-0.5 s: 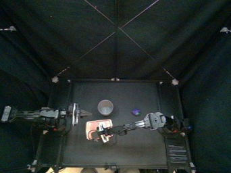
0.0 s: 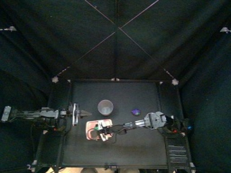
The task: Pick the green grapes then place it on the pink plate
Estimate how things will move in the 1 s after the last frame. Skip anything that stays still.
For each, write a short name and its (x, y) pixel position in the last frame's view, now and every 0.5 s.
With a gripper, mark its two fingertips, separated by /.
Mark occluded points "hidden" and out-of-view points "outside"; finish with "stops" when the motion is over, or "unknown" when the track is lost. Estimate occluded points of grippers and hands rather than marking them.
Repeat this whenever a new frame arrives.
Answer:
right gripper: (95, 125)/(98, 137) (101, 127)/(103, 139) (116, 124)/(118, 135)

